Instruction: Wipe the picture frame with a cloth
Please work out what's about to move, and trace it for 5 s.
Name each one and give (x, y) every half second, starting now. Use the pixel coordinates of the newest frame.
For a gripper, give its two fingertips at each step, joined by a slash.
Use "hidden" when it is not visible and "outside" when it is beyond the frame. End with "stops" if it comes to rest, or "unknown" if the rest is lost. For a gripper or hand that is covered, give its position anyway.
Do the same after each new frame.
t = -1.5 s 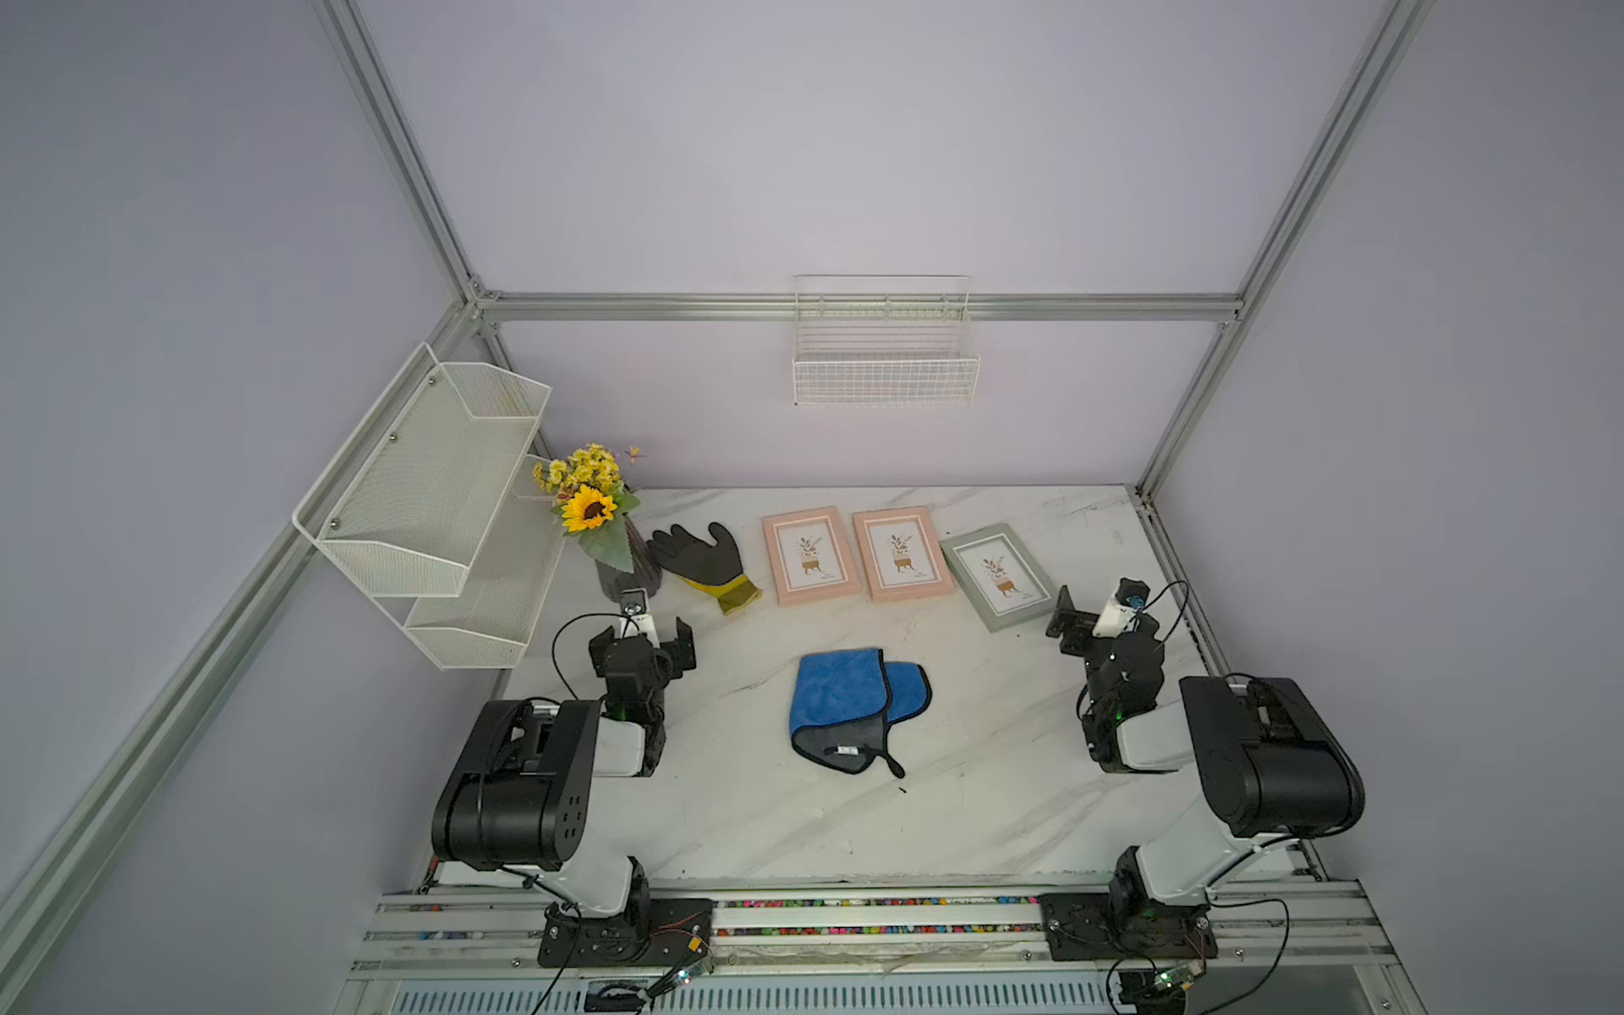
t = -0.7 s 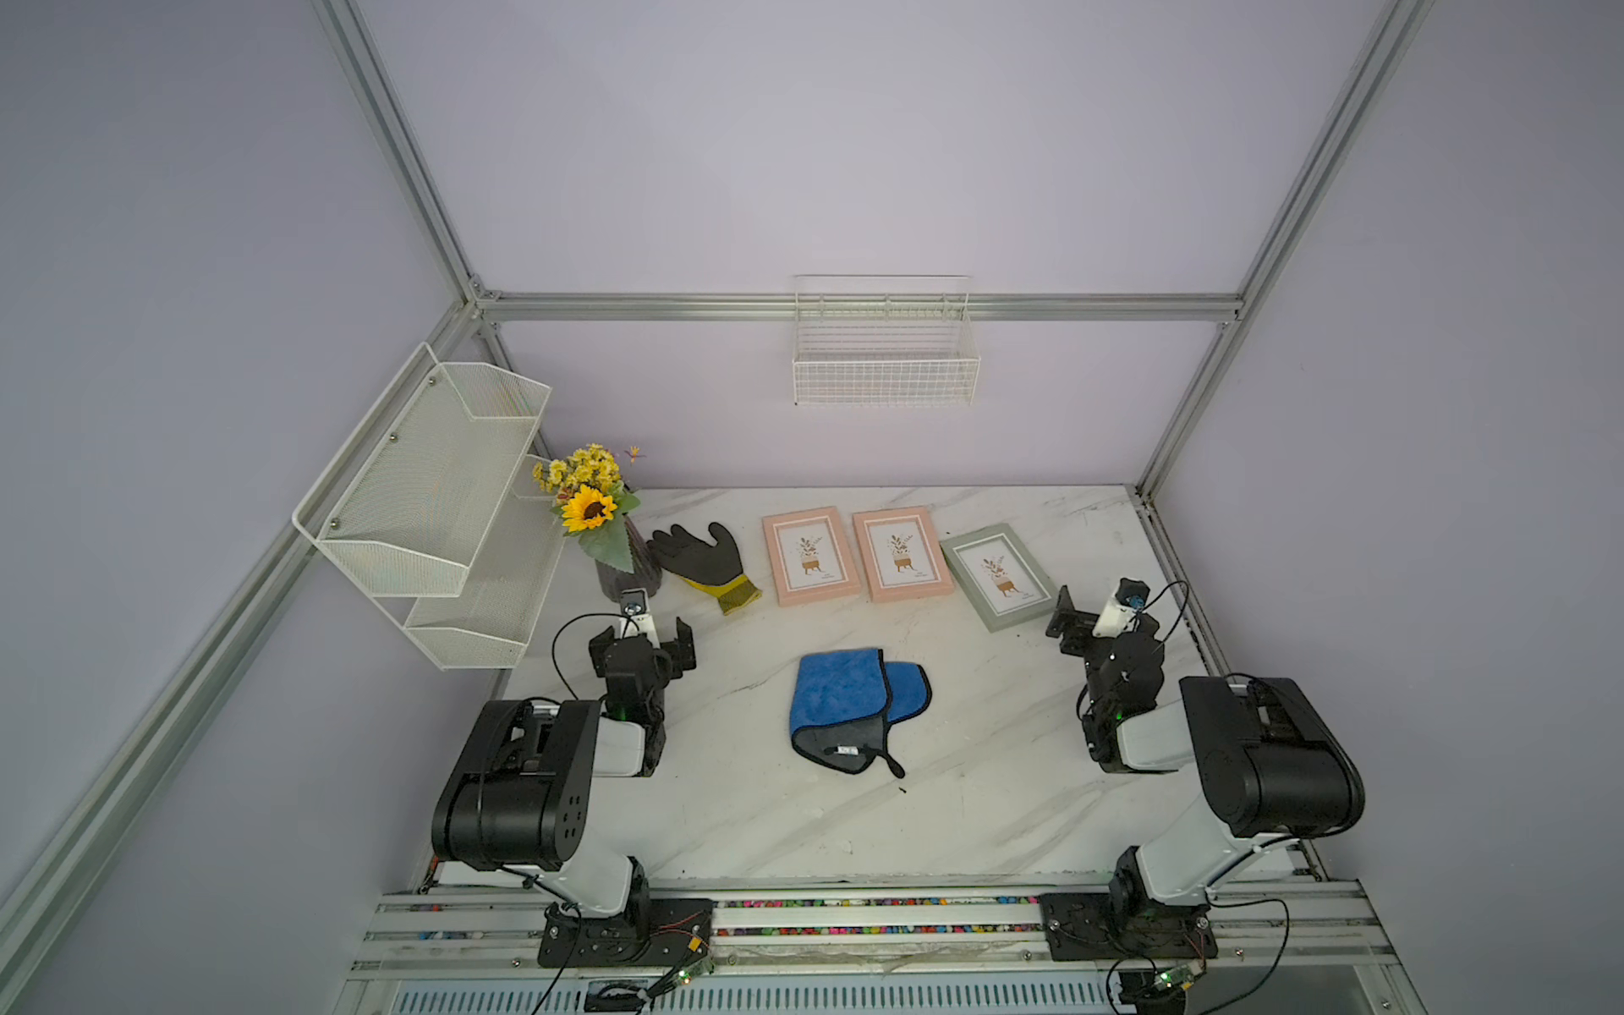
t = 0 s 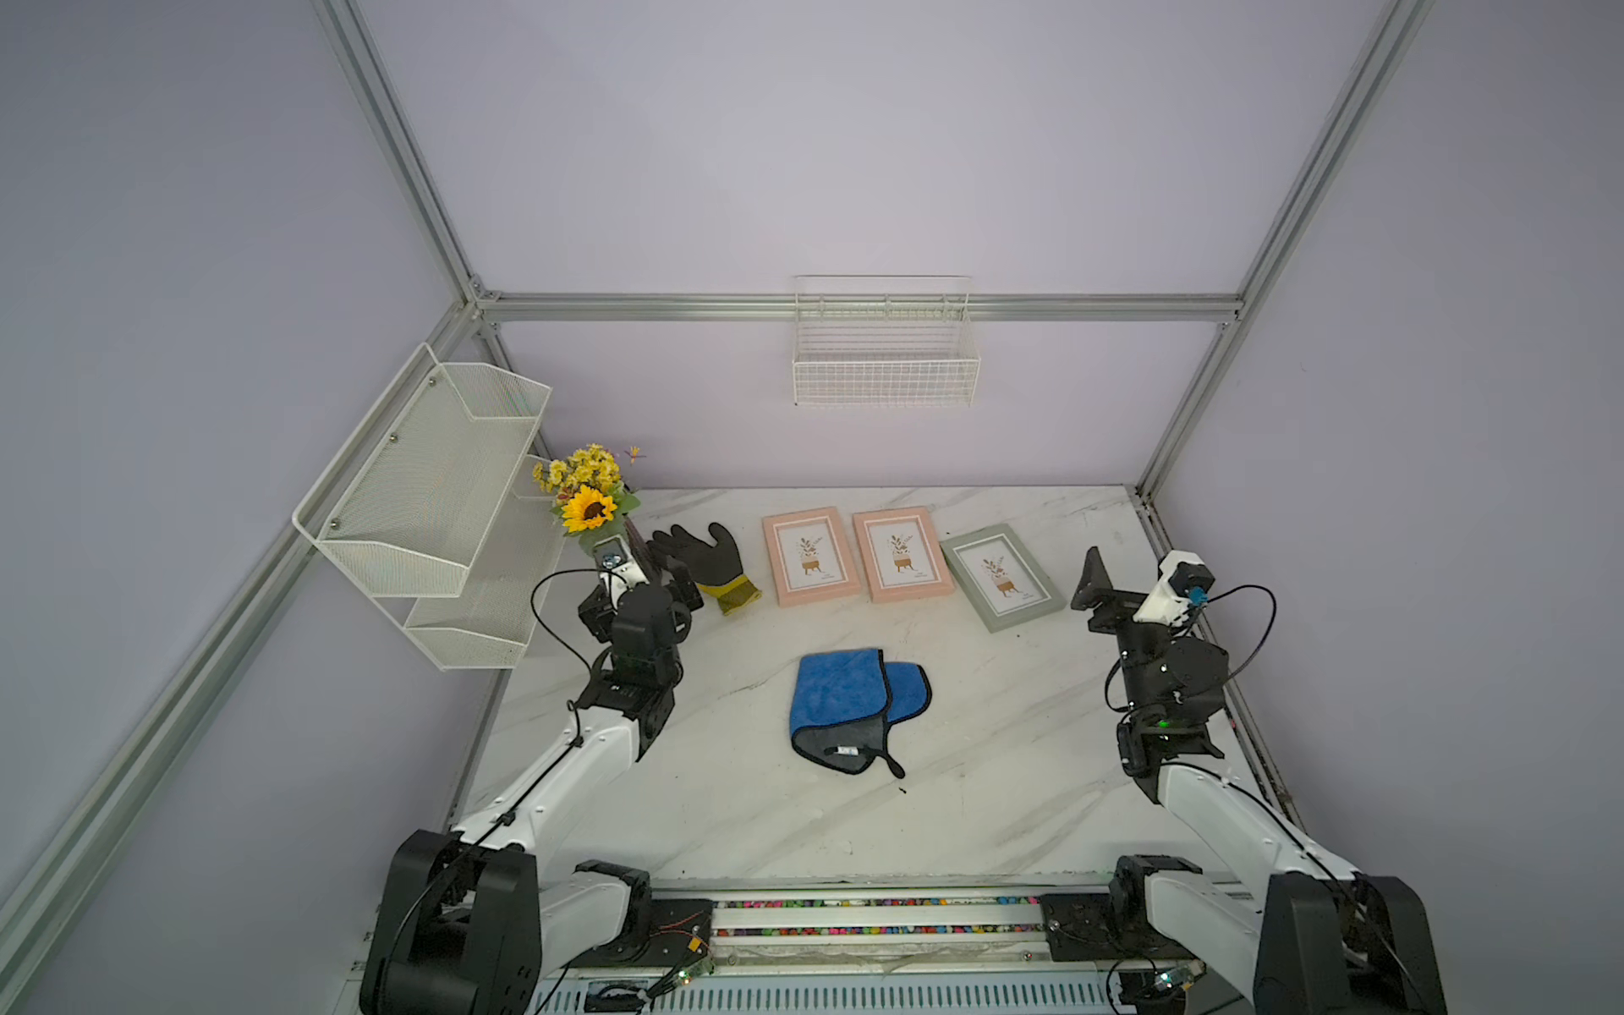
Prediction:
blue and grey cloth: (855, 705) (855, 705) (855, 705) (855, 705) (871, 706) (886, 707) (900, 702) (911, 686) (922, 670) stops
pink picture frame: (809, 556) (809, 556) (809, 556) (809, 556) (809, 556) (809, 556) (809, 556) (809, 556) (809, 556) (804, 587) (803, 609)
robot's left gripper: (605, 587)/(670, 563) (634, 637)/(688, 601) (699, 659)/(752, 632) (659, 663)/(714, 630) (659, 671)/(715, 638) (681, 649)/(734, 618) (722, 614)/(774, 591) (749, 591)/(793, 582) (754, 589)/(789, 584) (758, 616)/(784, 612) (760, 646)/(782, 644)
robot's right gripper: (1089, 551)/(1157, 559) (1072, 561)/(1118, 592) (913, 618)/(963, 630) (813, 667)/(868, 663) (819, 691)/(873, 684) (854, 687)/(875, 684) (899, 655)/(910, 656) (910, 647)/(920, 648) stops

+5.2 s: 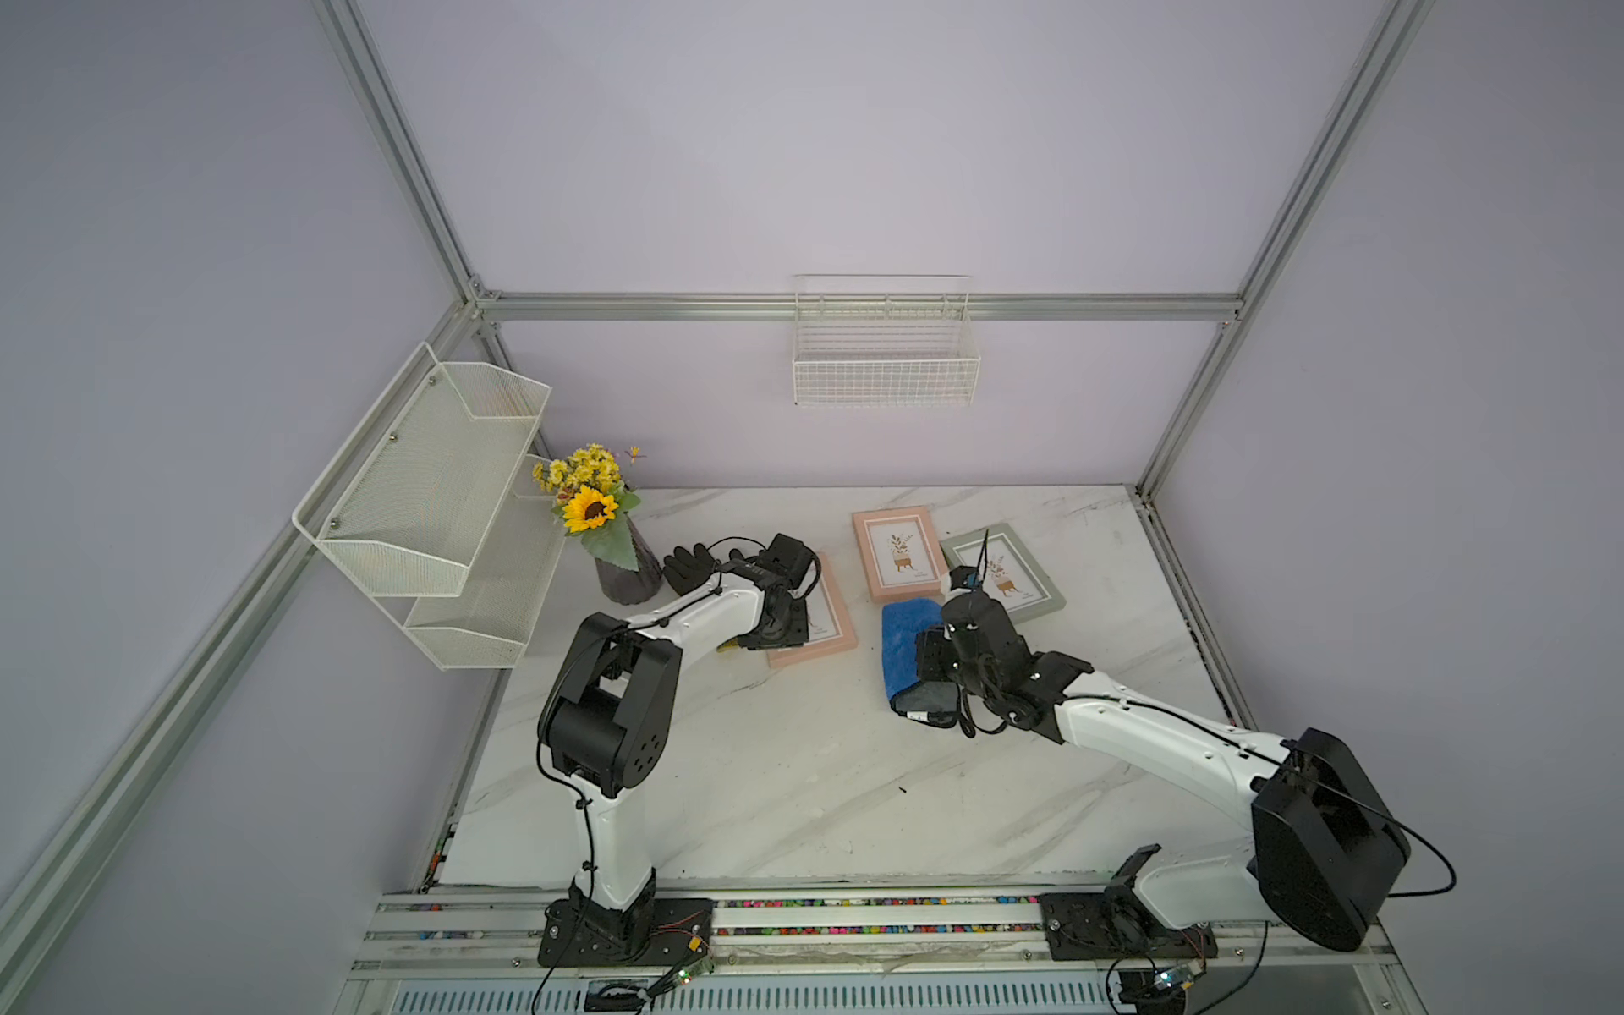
blue and grey cloth: (919, 662) (919, 661) (920, 660) (920, 657) (902, 652) (874, 667) (866, 676) (863, 672) (864, 668) (860, 661) (864, 654)
pink picture frame: (804, 614) (807, 616) (810, 618) (819, 628) (842, 660) (845, 667) (844, 667) (843, 665) (846, 665) stops
robot's left gripper: (768, 638)/(791, 636) (761, 642)/(790, 637) (765, 649)/(784, 644) (774, 663)/(790, 660) (791, 692)/(818, 693) (776, 667)/(804, 662) (798, 666)/(818, 661) stops
robot's right gripper: (916, 639)/(926, 639) (915, 636)/(925, 637) (915, 638)/(925, 638) (917, 634)/(927, 634) (905, 631)/(914, 630) (864, 645)/(874, 644) (849, 670)/(858, 670) (858, 657)/(866, 657) (850, 655)/(858, 655) (864, 646)/(871, 646) (850, 638)/(857, 638)

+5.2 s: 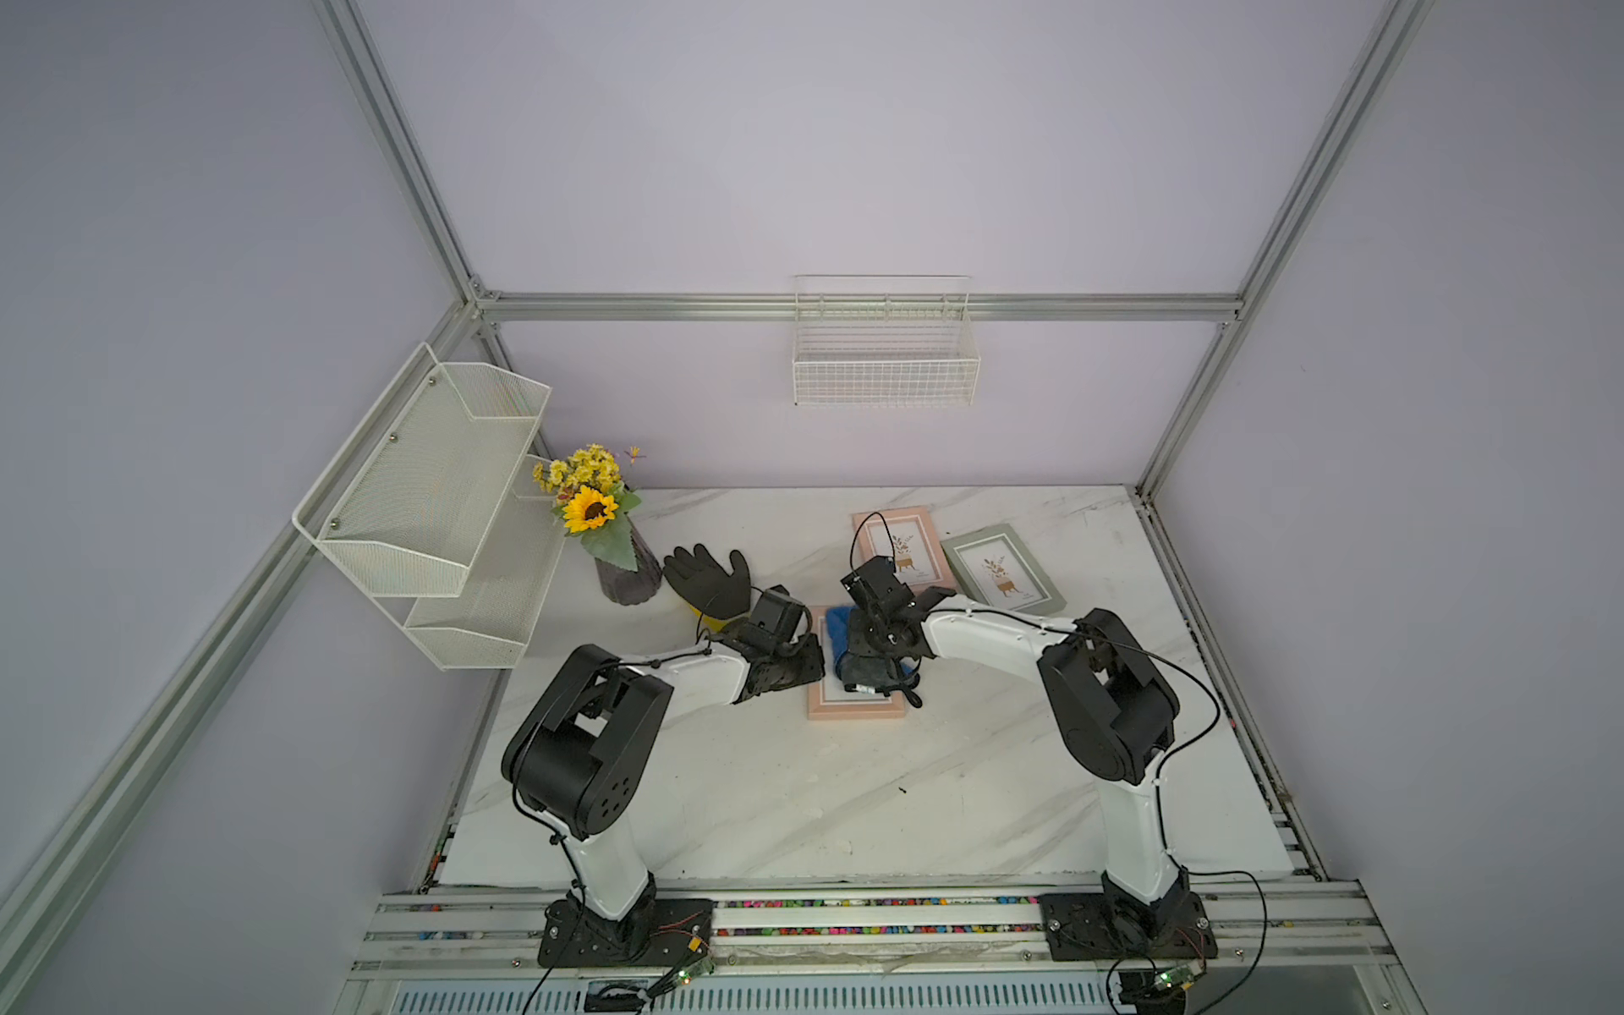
blue and grey cloth: (870, 652) (875, 647) (858, 627) (864, 633) (870, 639) (875, 645) (875, 652) (880, 662) (895, 667) (898, 657) (895, 675)
robot's right gripper: (864, 636)/(871, 637) (869, 632)/(875, 633) (843, 605)/(851, 606) (870, 619)/(877, 619) (833, 625)/(840, 625) (864, 629)/(871, 630) (856, 644)/(863, 644) (863, 660)/(870, 660) (892, 630)/(899, 631) (892, 655)/(899, 656) (889, 654)/(897, 655)

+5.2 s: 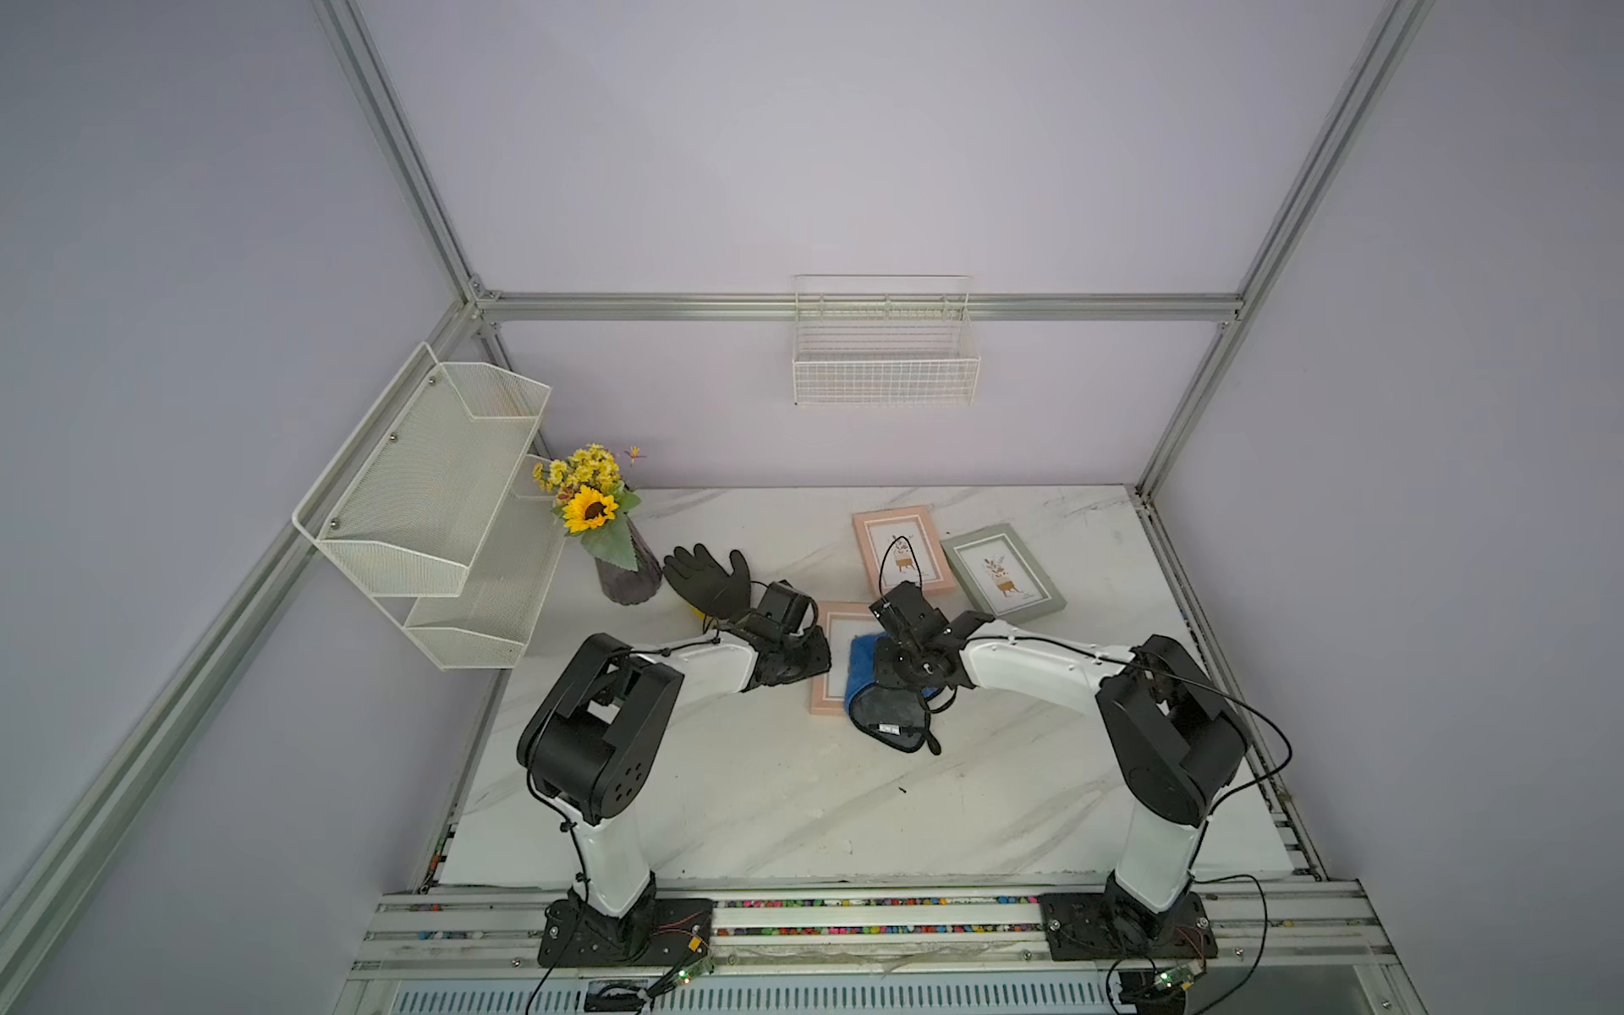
blue and grey cloth: (893, 690) (868, 657) (881, 660) (878, 656) (916, 660) (913, 690) (908, 667) (903, 672) (891, 638) (860, 629) (873, 631)
robot's right gripper: (887, 669)/(894, 670) (855, 638)/(861, 638) (878, 639)/(885, 640) (879, 636)/(886, 637) (913, 644)/(920, 645) (912, 673)/(919, 673) (905, 636)/(912, 637) (902, 657)/(909, 658) (883, 607)/(890, 608) (847, 609)/(853, 609) (878, 608)/(885, 608)

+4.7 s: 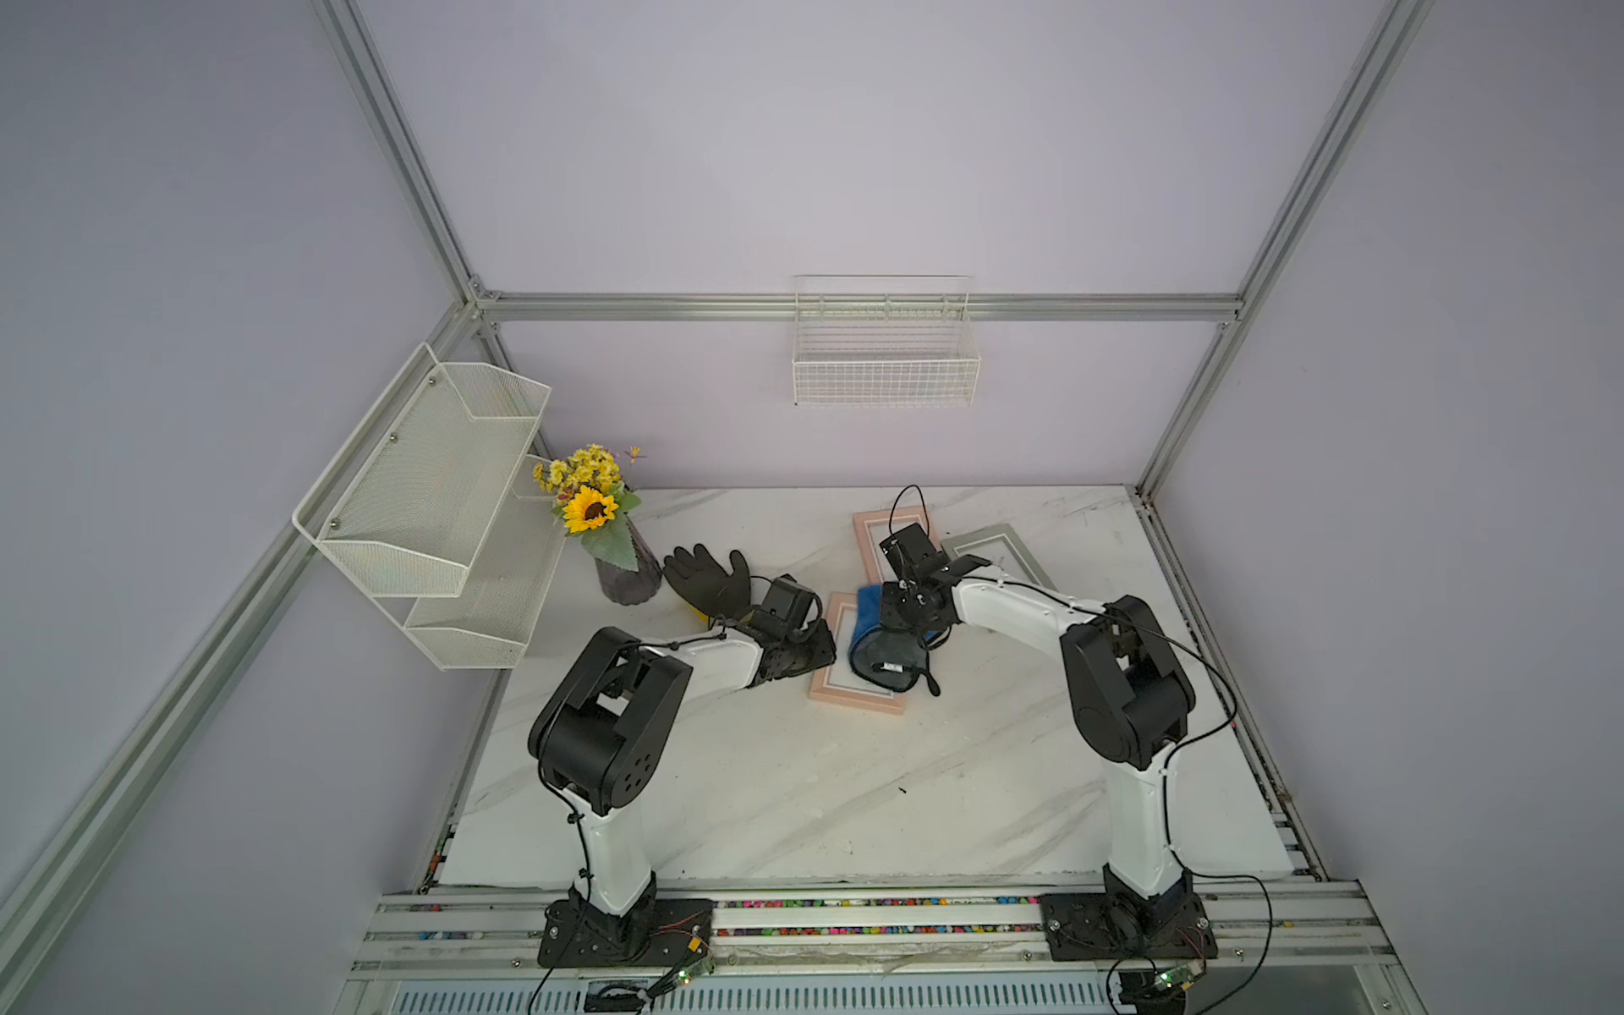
blue and grey cloth: (893, 637) (860, 627) (896, 637) (899, 639) (889, 654) (873, 671) (873, 652) (870, 660) (872, 654) (872, 657) (873, 676)
robot's right gripper: (893, 615)/(900, 616) (845, 607)/(852, 607) (890, 613)/(897, 615) (882, 620)/(889, 620) (857, 625)/(864, 625) (852, 658)/(859, 659) (863, 631)/(870, 632) (864, 628)/(870, 630) (854, 656)/(860, 657) (864, 630)/(871, 631) (881, 653)/(887, 654)

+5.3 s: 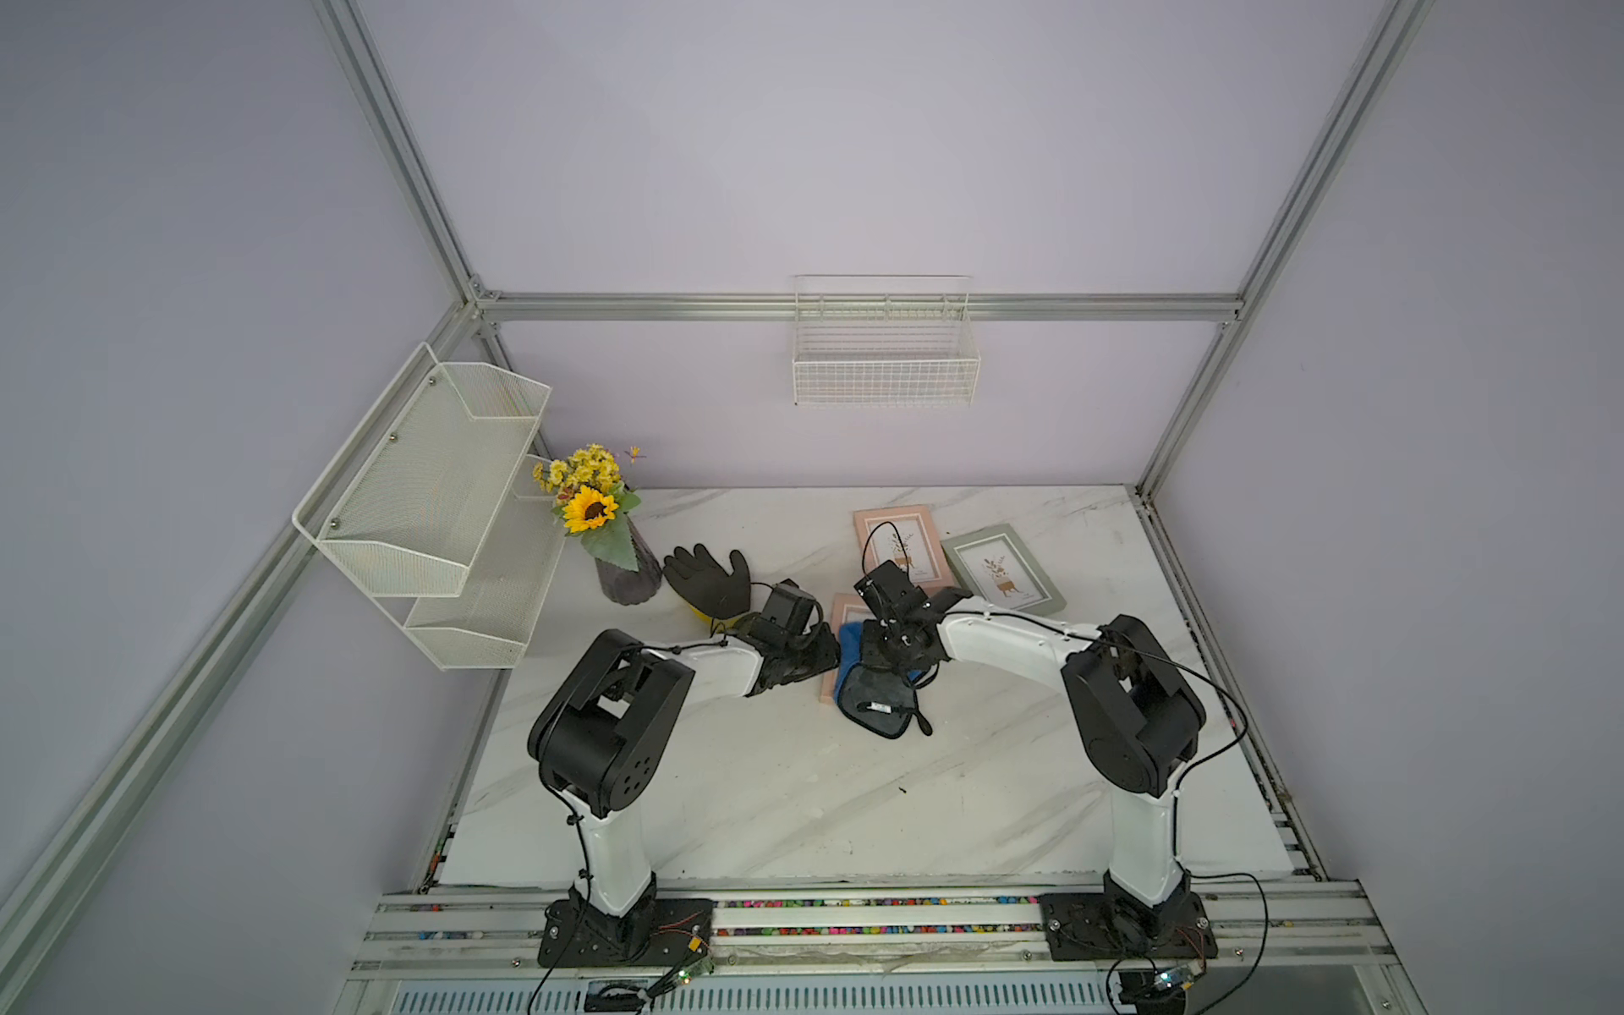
blue and grey cloth: (881, 678) (891, 690) (870, 696) (886, 701) (884, 702) (901, 685) (901, 647) (893, 637) (883, 635) (878, 628) (878, 622)
robot's left gripper: (826, 659)/(840, 653) (826, 660)/(840, 654) (826, 661)/(841, 654) (827, 661)/(841, 655) (827, 661)/(841, 655) (826, 668)/(844, 660) (815, 632)/(846, 626) (848, 627)/(876, 629) (865, 623)/(882, 627) stops
robot's right gripper: (872, 657)/(879, 658) (890, 666)/(897, 667) (861, 671)/(868, 671) (866, 677)/(873, 677) (891, 682)/(898, 682) (905, 643)/(912, 644) (903, 626)/(909, 627) (875, 623)/(880, 623) (869, 619)/(872, 620) (872, 610)/(875, 611) (867, 606)/(870, 606)

